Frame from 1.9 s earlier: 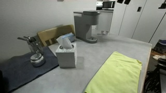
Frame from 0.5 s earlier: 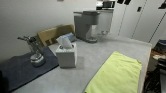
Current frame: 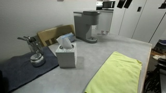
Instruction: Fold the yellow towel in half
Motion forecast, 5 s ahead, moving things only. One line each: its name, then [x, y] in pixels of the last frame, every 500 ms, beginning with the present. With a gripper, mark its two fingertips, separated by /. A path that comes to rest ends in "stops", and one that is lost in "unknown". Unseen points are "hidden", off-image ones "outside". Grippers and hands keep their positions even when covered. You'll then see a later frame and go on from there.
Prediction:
gripper: [125, 7]/[119, 7] [123, 18]/[118, 20] [124, 29]/[118, 33] [126, 30]/[121, 34] [126, 30]/[121, 34] [135, 32]/[129, 35] [140, 33]/[135, 36] [140, 35]/[134, 38] [139, 40]/[134, 42] [138, 41]/[137, 44] [135, 43]/[134, 45]

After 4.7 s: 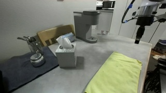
gripper: [137, 41]/[137, 44] [134, 46]/[132, 47] [133, 50]/[131, 52] [131, 50]/[129, 52] [131, 52]/[129, 55] [131, 54]/[130, 57] [131, 54]/[131, 58] [132, 55]/[132, 58] [131, 57]/[131, 60] [131, 57]/[130, 59] [130, 57]/[130, 59]

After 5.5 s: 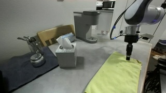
yellow towel: [117, 77] [117, 77] [117, 77] [116, 74] [114, 70] [115, 69] [115, 71] [115, 72] [114, 74] [113, 77] [112, 78]
gripper: [128, 58]/[128, 60] [128, 59]/[128, 60] [128, 60]/[128, 60] [125, 54]/[125, 55] [124, 47]/[123, 47] [124, 47]/[124, 47] [123, 50]/[123, 50] [124, 54]/[124, 54] [123, 60]/[124, 60] [121, 67]/[121, 67] [118, 70]/[121, 75]

